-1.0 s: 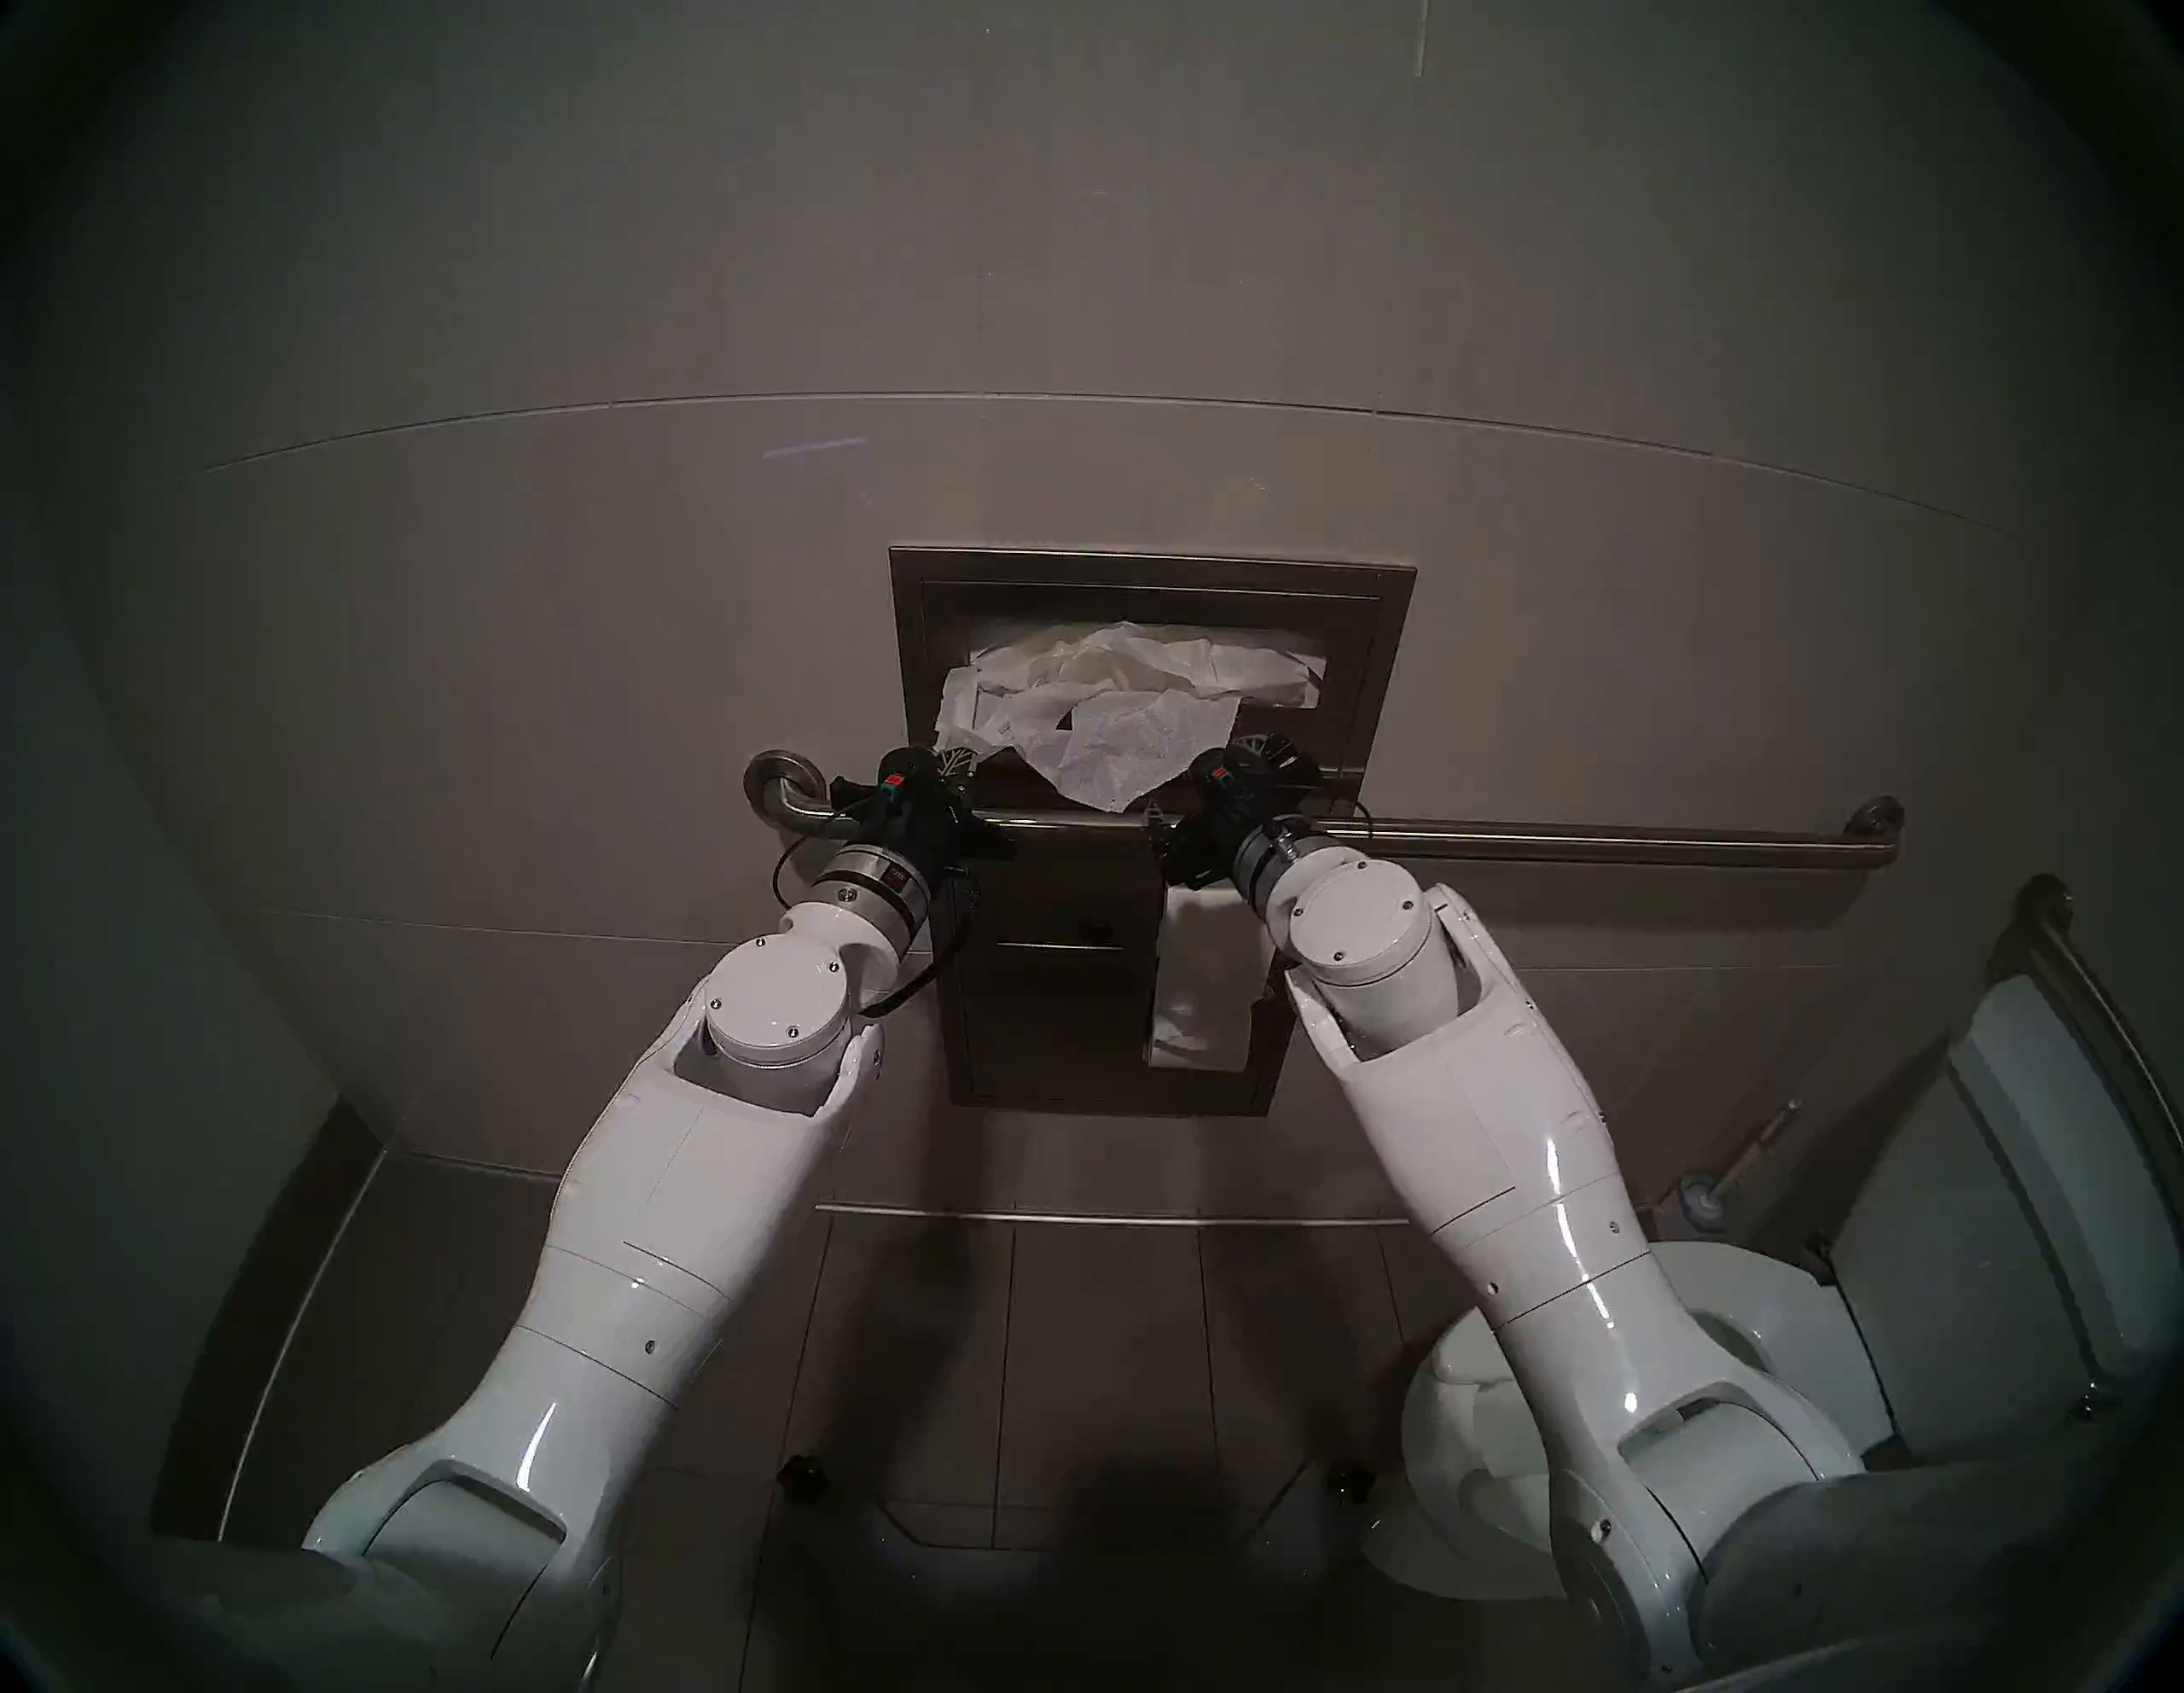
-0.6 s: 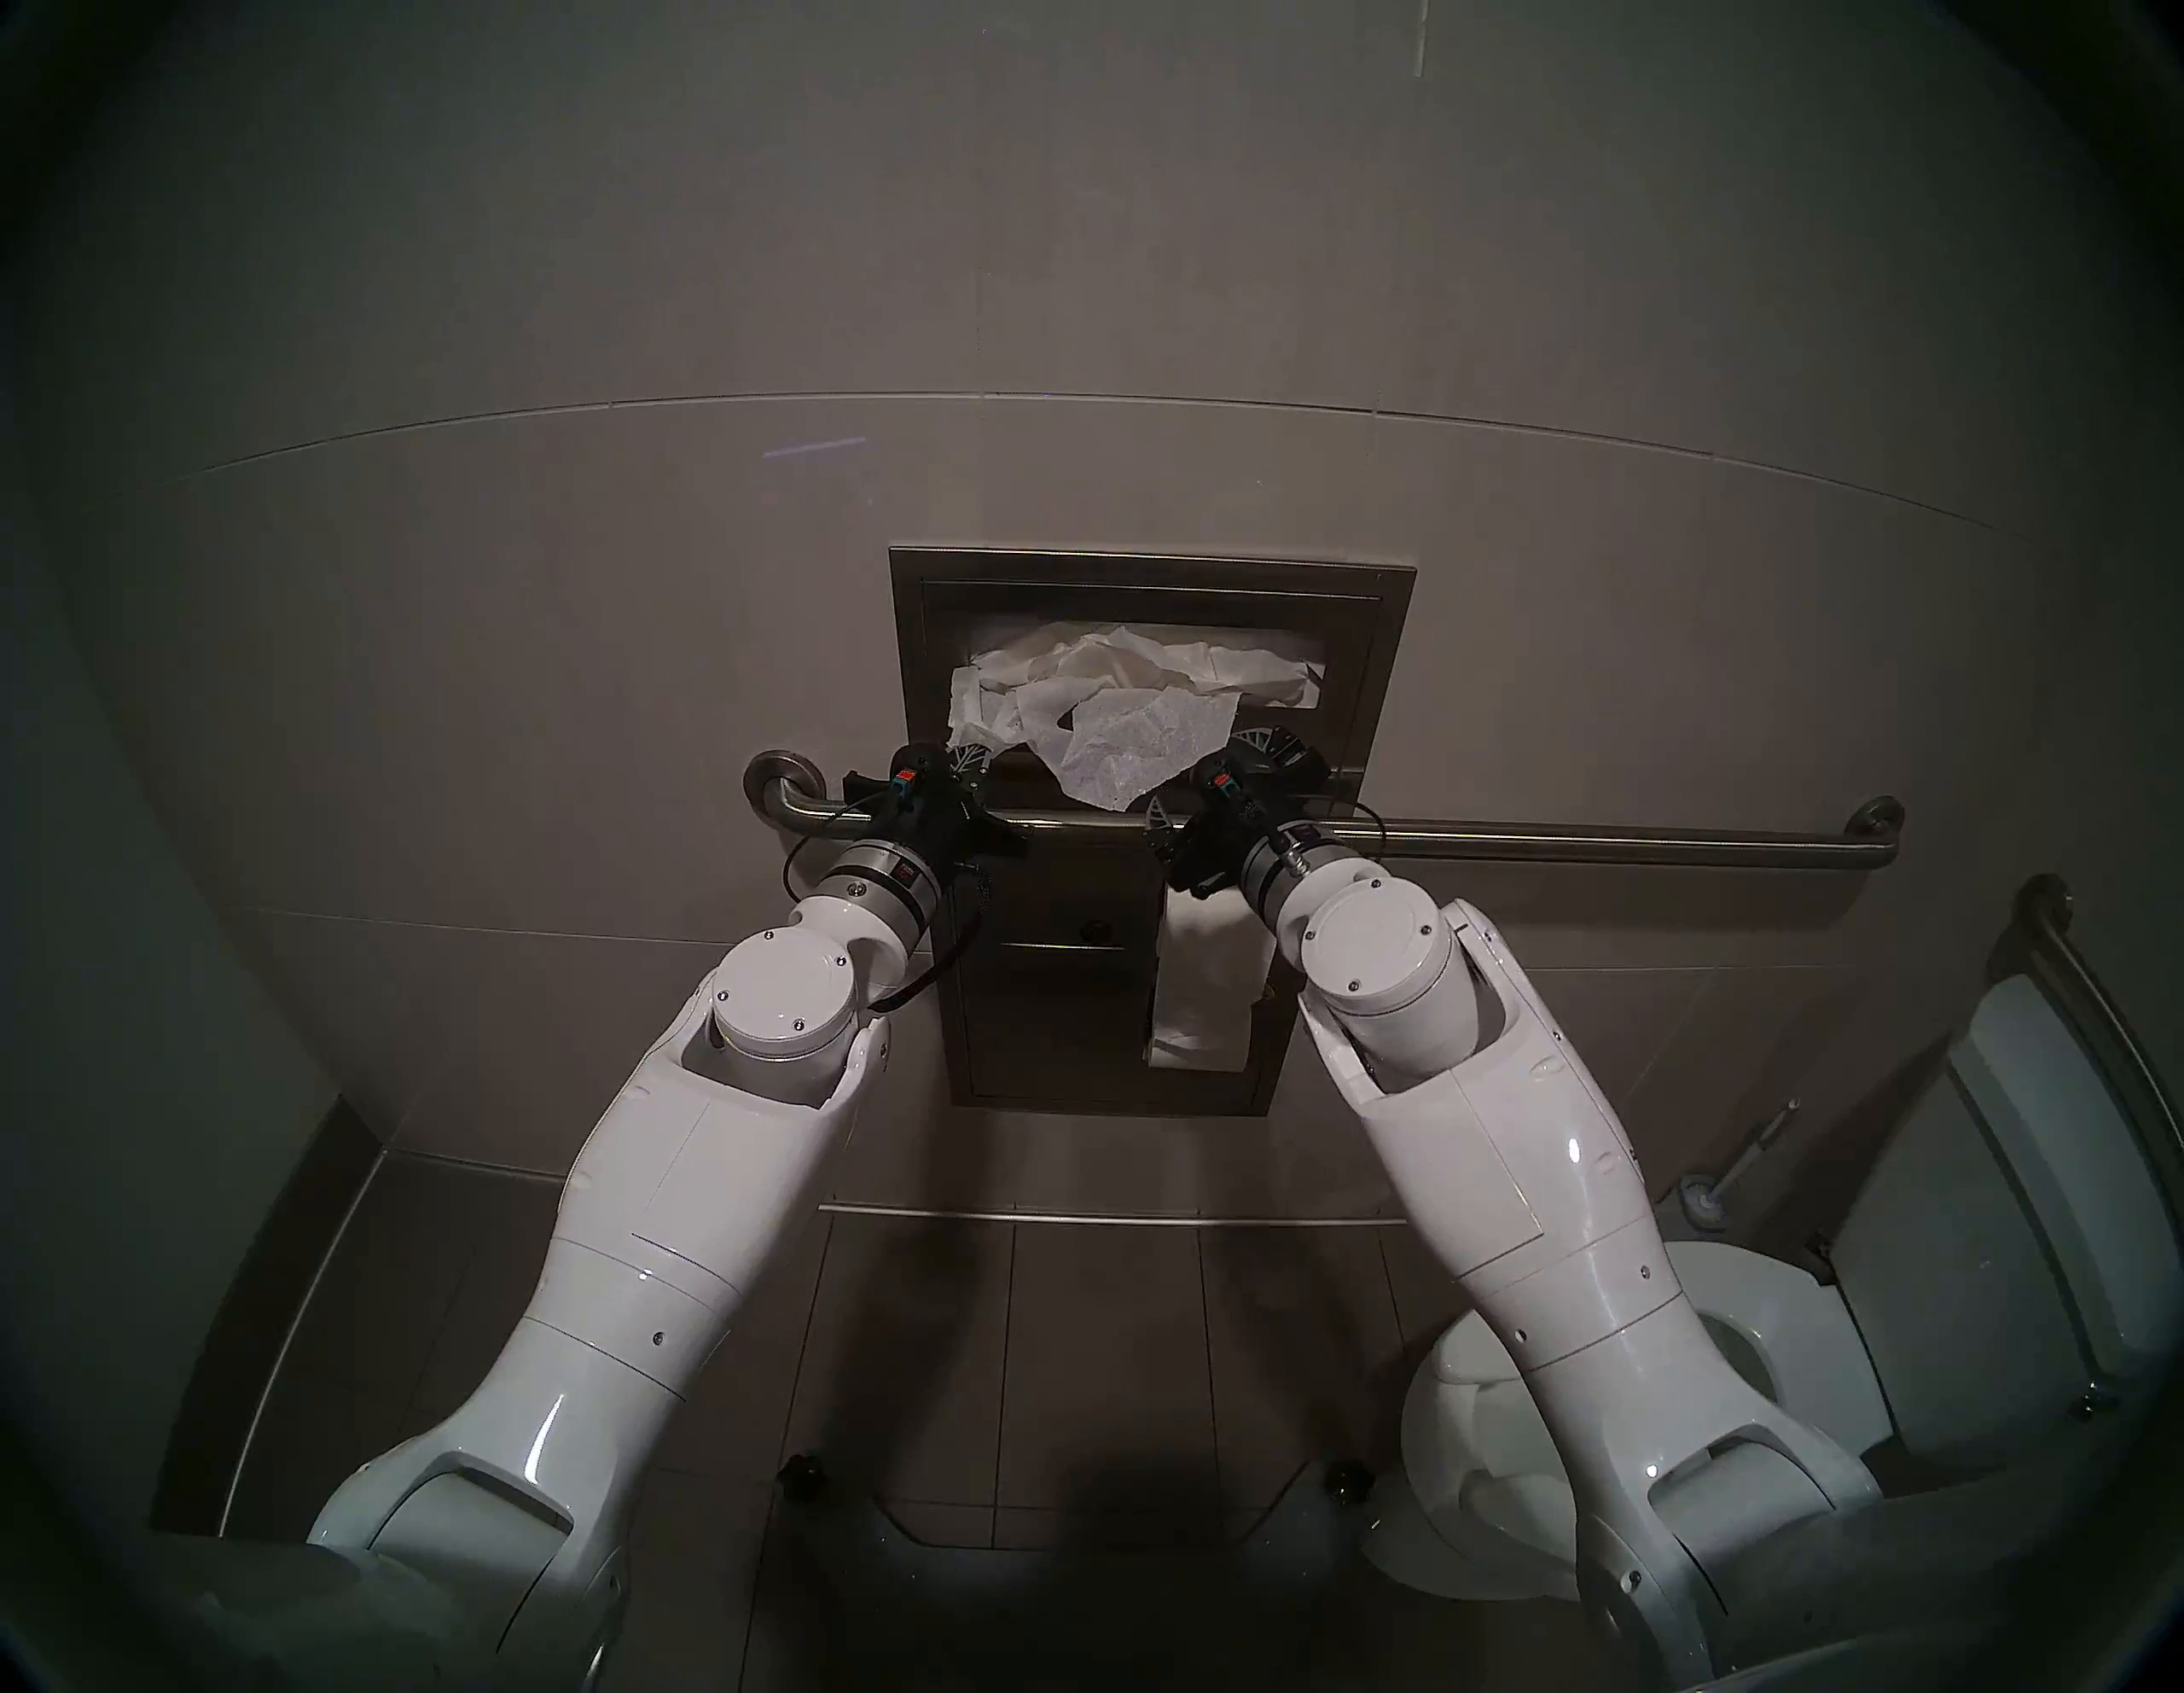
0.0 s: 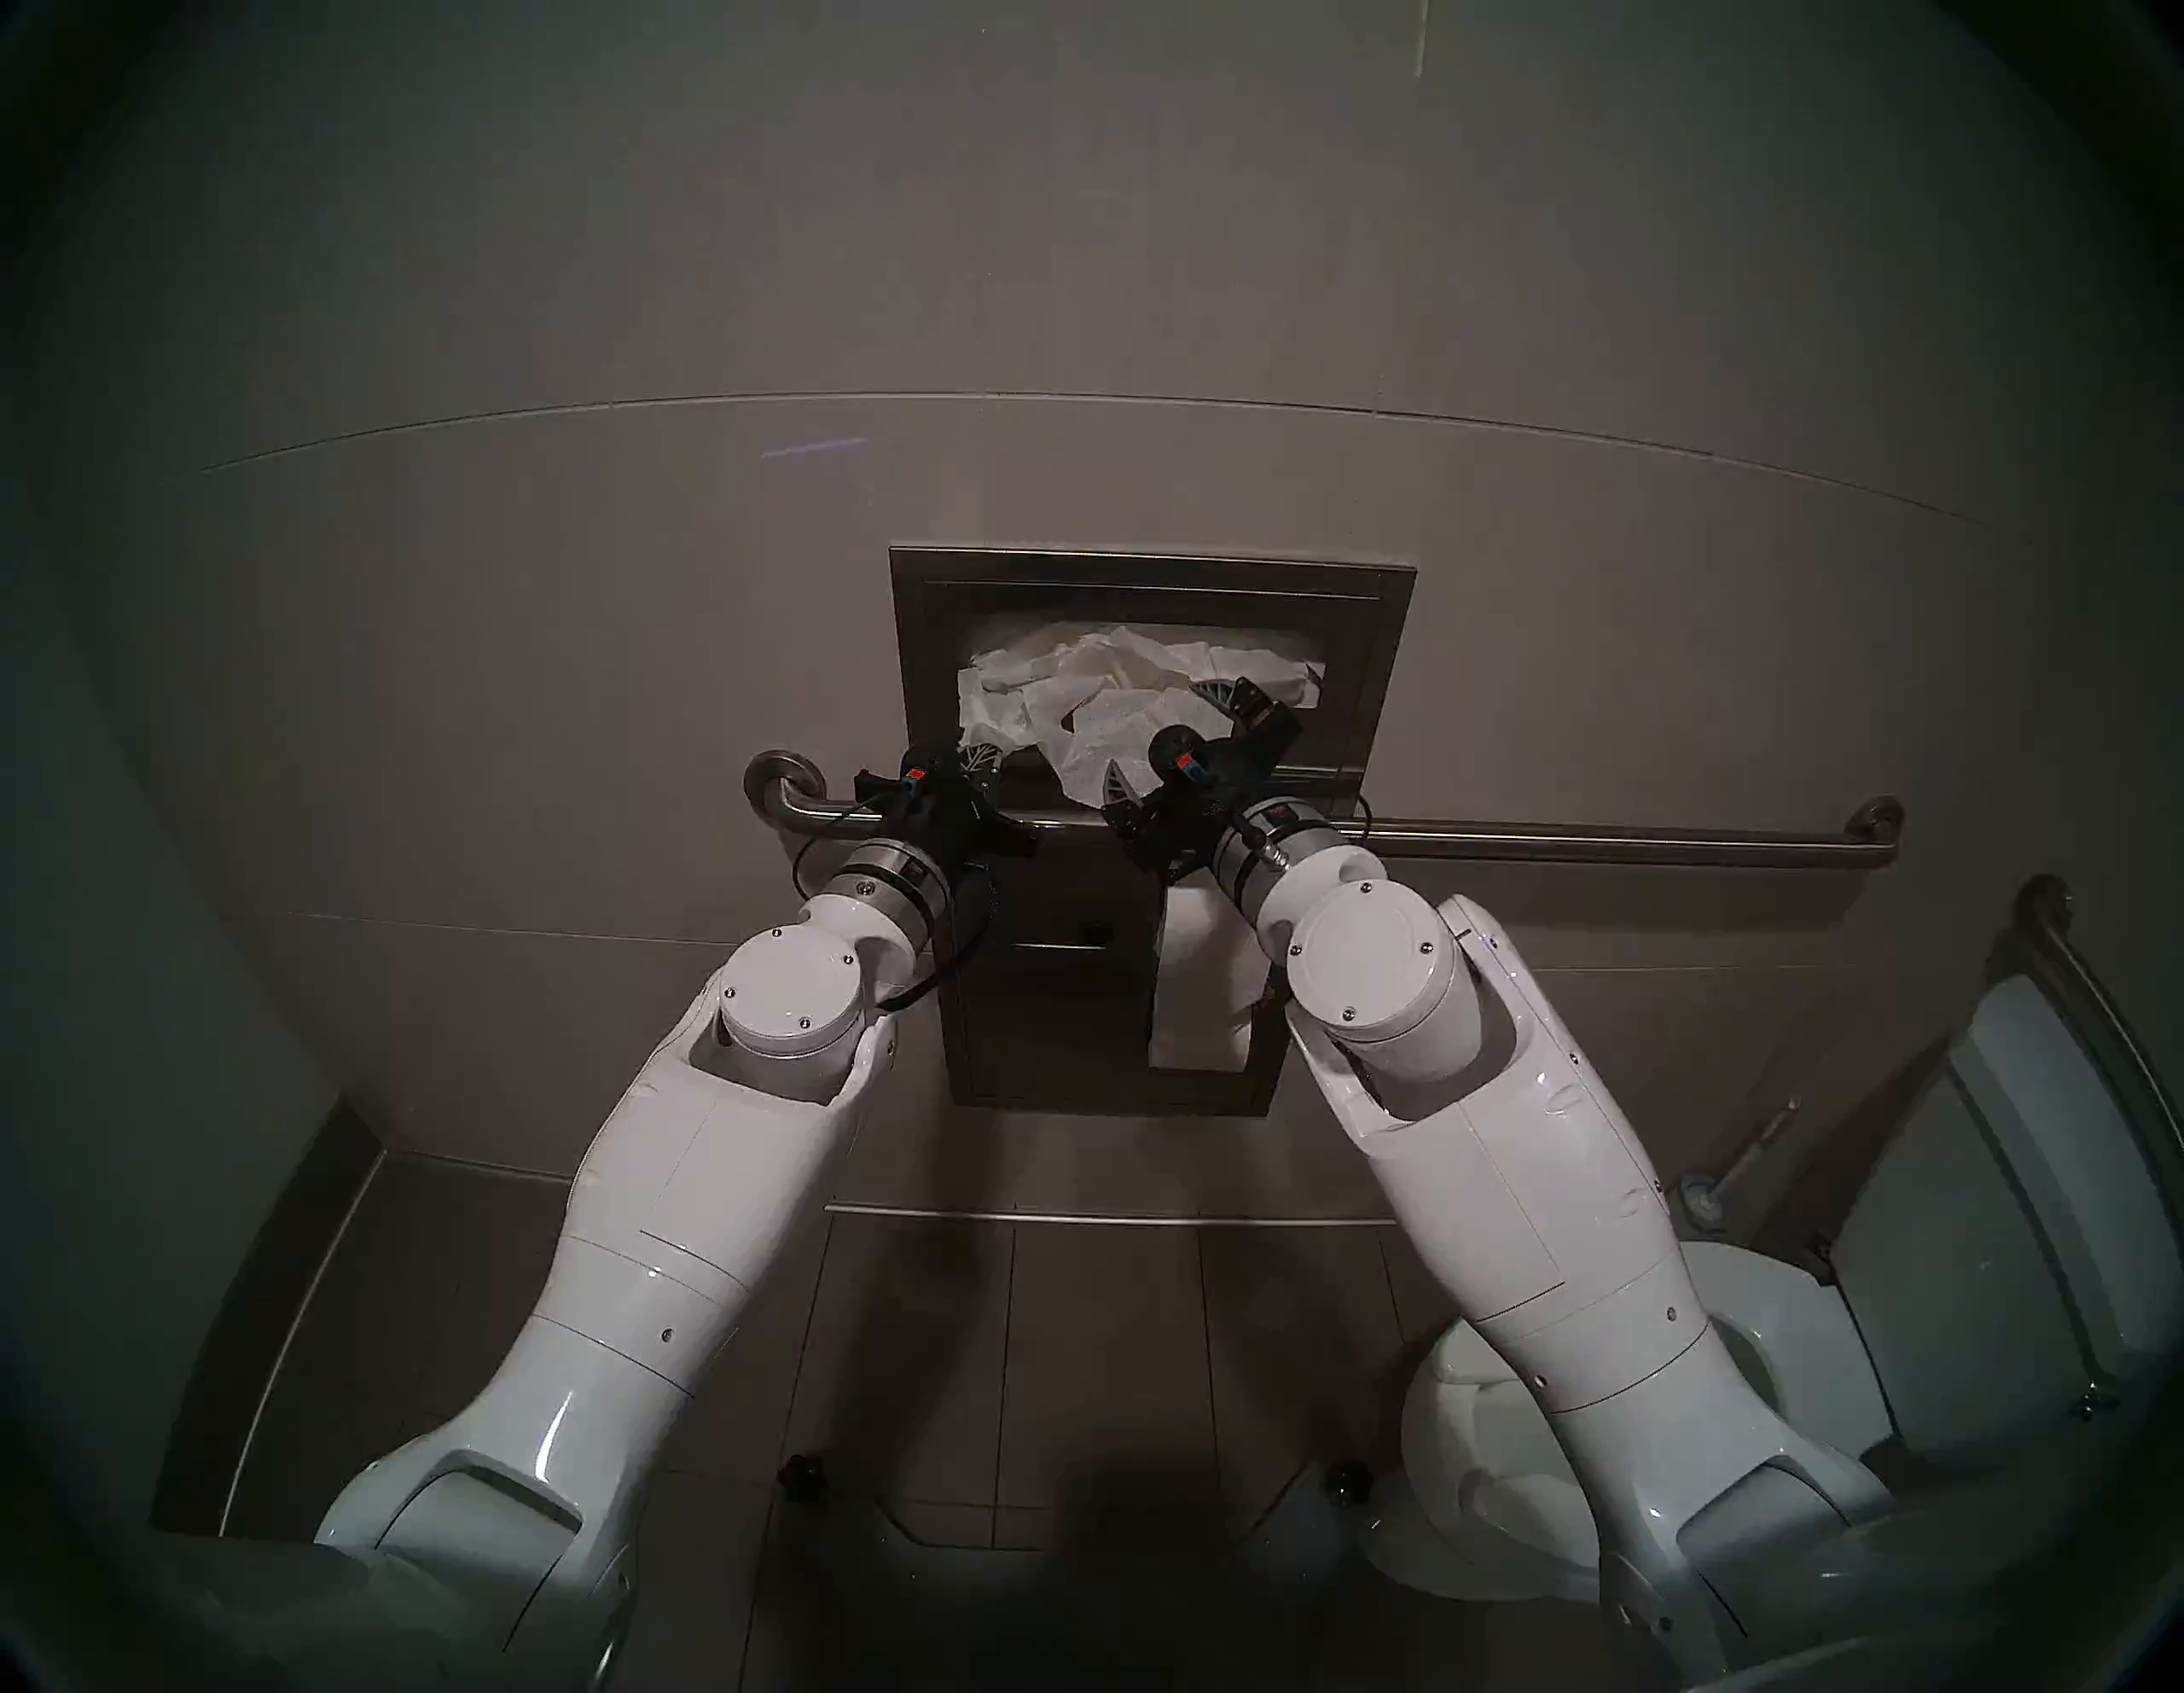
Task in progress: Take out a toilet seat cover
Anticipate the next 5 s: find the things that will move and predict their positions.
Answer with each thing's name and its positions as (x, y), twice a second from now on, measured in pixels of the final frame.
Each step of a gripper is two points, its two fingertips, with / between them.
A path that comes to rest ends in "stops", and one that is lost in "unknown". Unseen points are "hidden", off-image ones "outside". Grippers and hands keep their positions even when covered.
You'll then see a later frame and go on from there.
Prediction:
white paper toilet seat cover: (1126, 703) (1123, 703) (1120, 703) (1114, 699) (1109, 696) (1109, 693) (1106, 686) (1101, 686) (1095, 686) (1072, 634) (1054, 563)
robot's left gripper: (977, 763)/(980, 764) (963, 754)/(966, 754) (953, 760)/(957, 761) (940, 758)/(944, 759) (934, 757)/(937, 758) (937, 754)/(941, 755) (926, 745)/(930, 745) (912, 737)/(916, 738) (893, 674)/(897, 675) (887, 555)/(891, 556) (832, 437)/(837, 437)
robot's right gripper: (1214, 711)/(1135, 784) (1285, 735)/(1197, 797) (1288, 725)/(1193, 755) (1266, 760)/(1176, 763) (1211, 742)/(1182, 743) (1193, 729)/(1191, 729) (1249, 693)/(1246, 693) (1241, 702)/(1239, 703) (1245, 648)/(1242, 648) (1240, 564)/(1237, 564) (1233, 445)/(1230, 445)

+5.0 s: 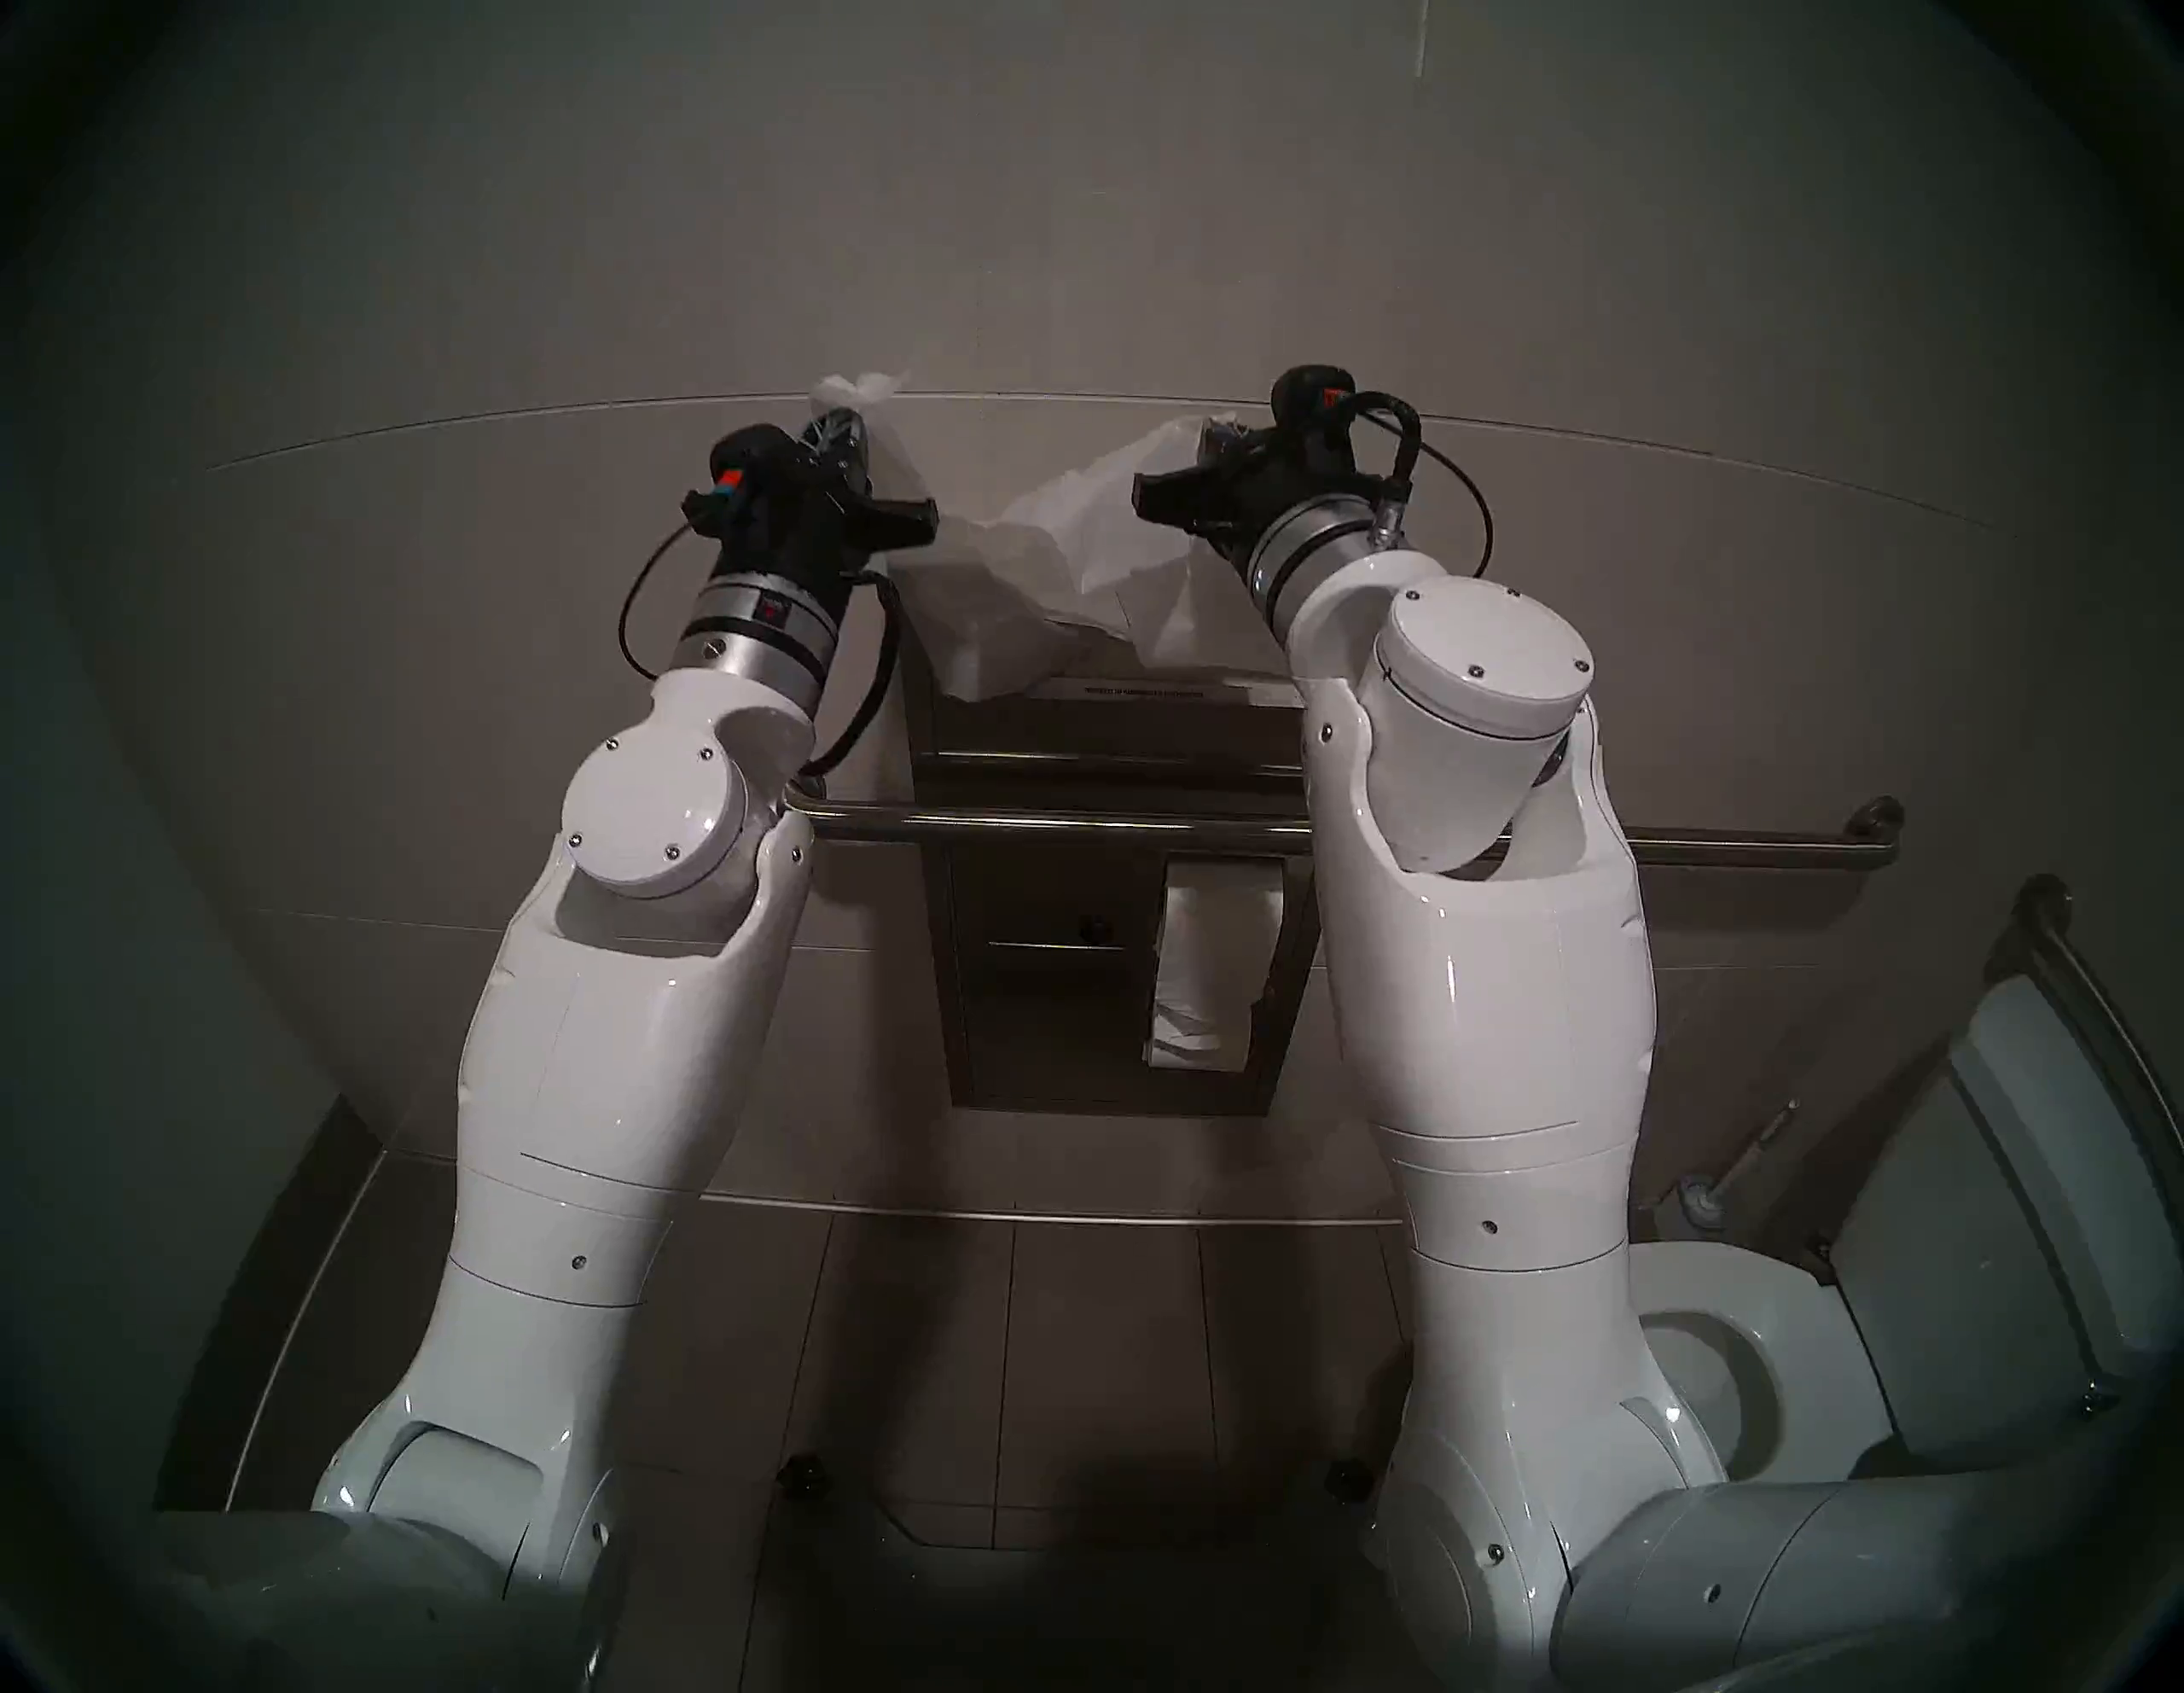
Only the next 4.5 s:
white paper toilet seat cover: (1054, 563) (1033, 485) (1011, 407) (996, 334) (1022, 355) (1046, 440) (1077, 541) (1093, 618) (1094, 675) (1095, 732)
robot's left gripper: (832, 437)/(837, 437) (798, 324)/(803, 324) (755, 220)/(760, 220) (694, 119)/(699, 117) (701, 196)/(706, 194) (741, 361)/(746, 359) (751, 507)/(756, 505) (793, 602)/(798, 601) (818, 702)/(822, 702) (802, 733)/(807, 732)
robot's right gripper: (1233, 445)/(1230, 445) (1226, 335)/(1223, 335) (1220, 236)/(1216, 236) (1232, 120)/(1228, 120) (1290, 139)/(1286, 138) (1312, 276)/(1308, 276) (1367, 419)/(1364, 419) (1327, 545)/(1324, 544) (1333, 598)/(1330, 597) (1318, 638)/(1315, 638)

